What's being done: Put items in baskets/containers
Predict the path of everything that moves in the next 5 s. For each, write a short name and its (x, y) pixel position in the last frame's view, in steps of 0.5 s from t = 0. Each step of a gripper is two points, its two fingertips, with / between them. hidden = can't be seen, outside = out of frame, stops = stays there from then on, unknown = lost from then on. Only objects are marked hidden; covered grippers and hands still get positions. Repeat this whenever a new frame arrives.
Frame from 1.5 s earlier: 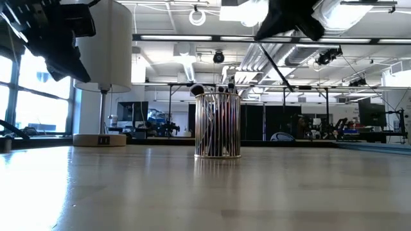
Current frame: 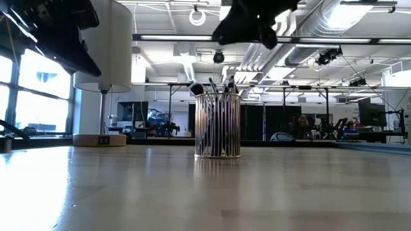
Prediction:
robot's left gripper: (99, 73)/(99, 73) (84, 20)/(84, 20) (80, 27)/(80, 27) (81, 44)/(81, 44) (88, 46)/(88, 46) (102, 57)/(102, 57) stops
robot's right gripper: (214, 38)/(218, 44) (221, 19)/(226, 28) (220, 19)/(226, 29) (221, 20)/(226, 29) (223, 23)/(228, 32) (231, 33)/(237, 41) (259, 48)/(260, 50) (292, 76)/(292, 76) (325, 66)/(325, 66) (333, 49)/(333, 49) (336, 50)/(336, 50)

